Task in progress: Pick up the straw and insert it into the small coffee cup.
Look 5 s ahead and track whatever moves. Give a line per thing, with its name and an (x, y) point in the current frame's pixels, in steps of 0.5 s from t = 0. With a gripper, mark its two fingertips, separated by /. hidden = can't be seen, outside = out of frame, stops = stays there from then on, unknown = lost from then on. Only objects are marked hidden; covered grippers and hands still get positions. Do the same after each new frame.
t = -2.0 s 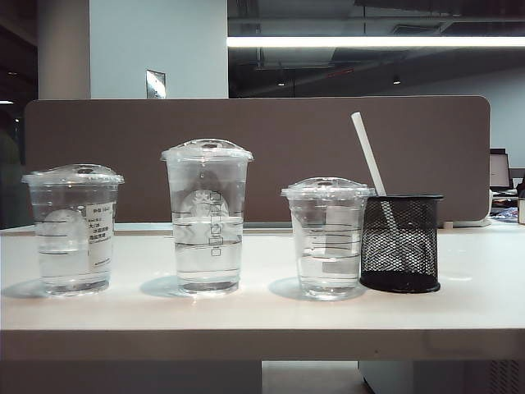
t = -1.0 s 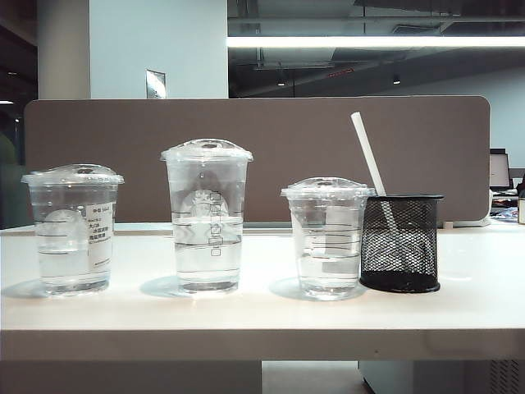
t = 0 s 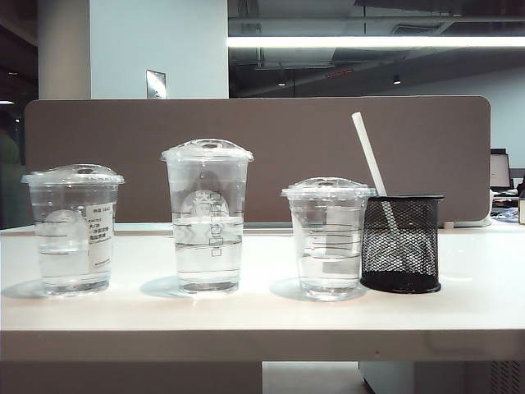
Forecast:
white straw: (383, 198) (383, 198) (383, 198) (383, 198) (383, 198) (383, 198) (383, 198) (383, 194) (380, 122) (322, 28) (312, 40)
robot's right gripper: outside outside outside outside outside (470, 142)/(479, 140) (409, 106)/(436, 101) (356, 162)/(382, 153) (354, 109)/(357, 108) outside outside

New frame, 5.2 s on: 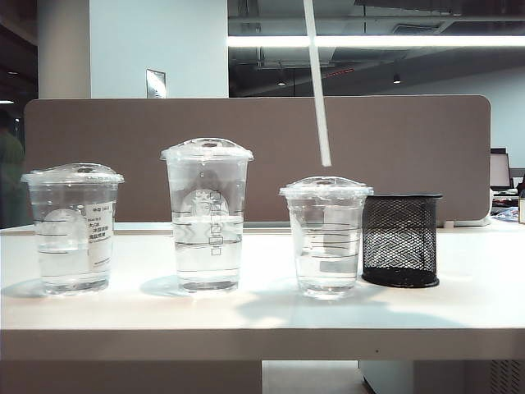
white straw: (314, 56) (307, 75) (296, 74) (286, 94) (294, 153) (302, 189) stops
robot's right gripper: outside (283, 9)/(287, 11) (270, 3)/(274, 5) (265, 19)/(269, 21) (234, 84)/(292, 102) outside outside (465, 55)/(466, 55) (472, 138)/(473, 138) (508, 226)/(508, 226) outside

